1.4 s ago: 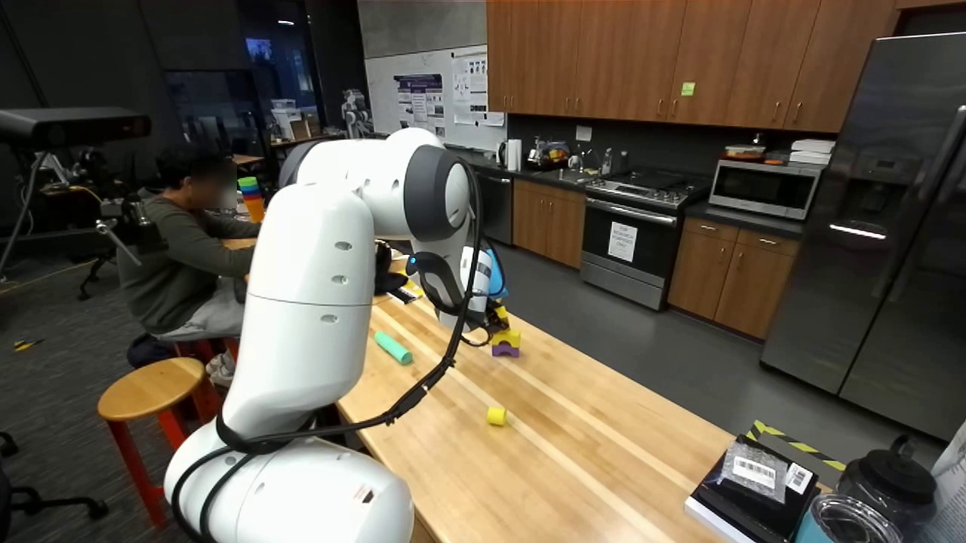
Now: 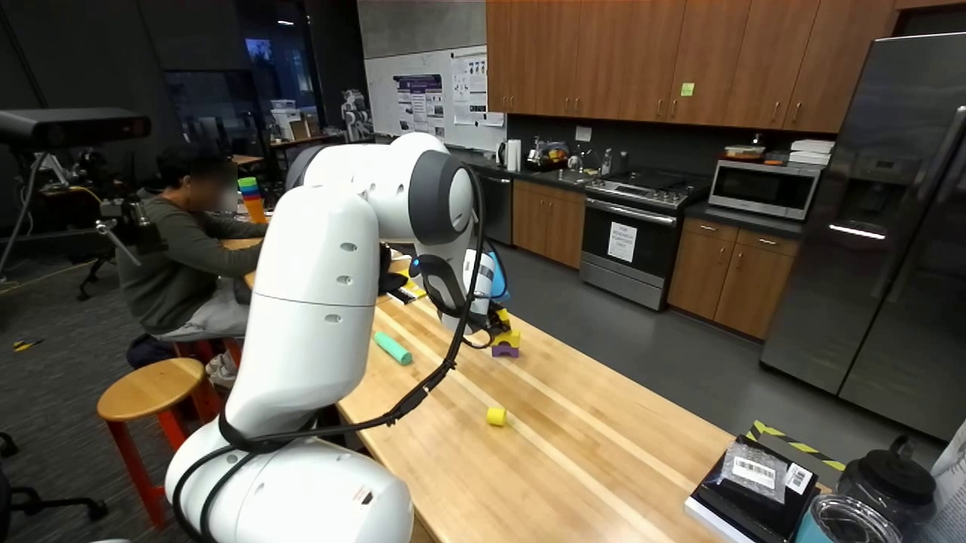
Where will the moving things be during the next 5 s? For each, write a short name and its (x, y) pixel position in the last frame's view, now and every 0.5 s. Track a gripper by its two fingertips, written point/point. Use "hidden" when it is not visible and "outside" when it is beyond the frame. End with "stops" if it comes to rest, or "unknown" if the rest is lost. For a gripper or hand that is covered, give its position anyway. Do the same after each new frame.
gripper: (502, 311)/(508, 328) (502, 306)/(507, 323) (504, 307)/(510, 324) (506, 307)/(512, 324) (506, 308)/(512, 325) (505, 310)/(511, 327) (503, 308)/(511, 329) (501, 303)/(510, 328) (500, 291)/(509, 316) (494, 293)/(503, 322) (495, 309)/(499, 341)

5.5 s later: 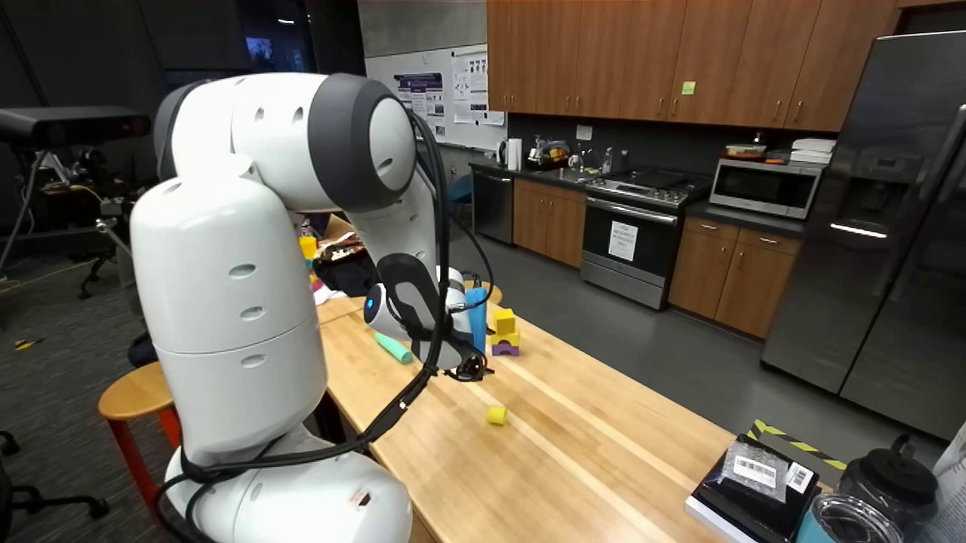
yellow cylinder block: (497, 416) (497, 416) (497, 416) (497, 416) (497, 416) (497, 416) (497, 416) (497, 415) (498, 413) (498, 411) (494, 397)
gripper: (493, 335)/(492, 370) (492, 364)/(490, 402) (488, 383)/(486, 420) (484, 378)/(482, 415) (483, 370)/(481, 405) (489, 375)/(487, 410) (491, 382)/(489, 417) (493, 386)/(490, 421) (496, 399)/(495, 416) (496, 399)/(495, 414) (494, 391)/(493, 405)

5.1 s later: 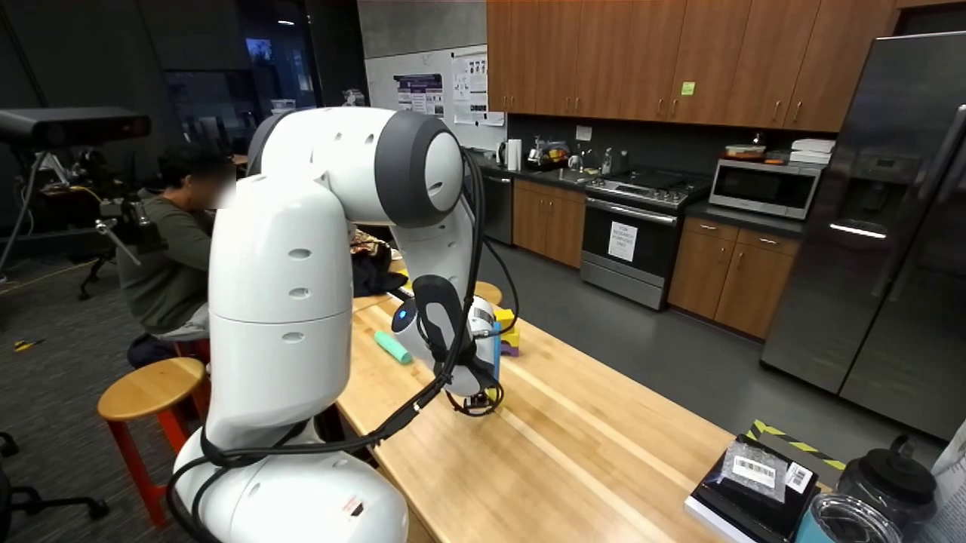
yellow cylinder block: (494, 395) (487, 366) (487, 337) (492, 309) (493, 295) stops
gripper: (493, 388)/(492, 403) (479, 359)/(477, 373) (465, 326)/(460, 338) (464, 300)/(456, 311) (462, 287)/(454, 297) (470, 286)/(462, 295) (479, 287)/(471, 297) (479, 288)/(471, 297) (485, 291)/(476, 300) stops

